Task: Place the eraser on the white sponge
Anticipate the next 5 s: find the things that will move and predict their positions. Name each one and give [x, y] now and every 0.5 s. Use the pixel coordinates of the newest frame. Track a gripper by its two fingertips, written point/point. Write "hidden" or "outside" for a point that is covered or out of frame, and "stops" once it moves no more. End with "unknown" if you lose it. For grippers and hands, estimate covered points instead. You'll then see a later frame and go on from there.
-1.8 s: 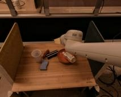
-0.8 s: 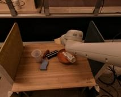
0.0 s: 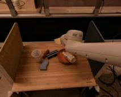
robot's right gripper: [56, 41]/[70, 36] [56, 41]/[70, 36] [46, 47]/[57, 39] [43, 53]/[51, 45] [42, 55]/[49, 47] [48, 55]/[55, 46] [47, 56]/[54, 47] [49, 57]/[54, 48] [54, 57]/[56, 48] [52, 58]/[54, 49] [51, 58]/[52, 49]

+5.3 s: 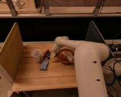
black striped eraser: [52, 55] [52, 55] [53, 55] [53, 55] [53, 55] [53, 51] [53, 48] [53, 51] [52, 56] [50, 58] [48, 62]
plastic bottle with white label: [69, 57] [69, 57] [70, 57] [71, 58] [71, 58] stops
robot's right gripper: [50, 58]/[52, 49] [51, 59]/[53, 50] [51, 60]/[52, 52] [52, 58]/[52, 54] [53, 55]/[53, 55] [53, 51]/[53, 51] [52, 47]/[52, 46] [53, 50]/[53, 49] [52, 56]/[52, 55] [51, 57]/[51, 57] [48, 62]/[48, 61]

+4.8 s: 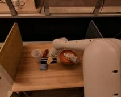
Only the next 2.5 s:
black striped eraser: [49, 61] [46, 65] [42, 65] [44, 62] [45, 62] [45, 63]
robot's right gripper: [49, 60]/[49, 60] [47, 64]/[47, 64] [42, 68]/[43, 63] [43, 66]/[44, 59] [42, 67]/[44, 59] [45, 65]/[47, 56]

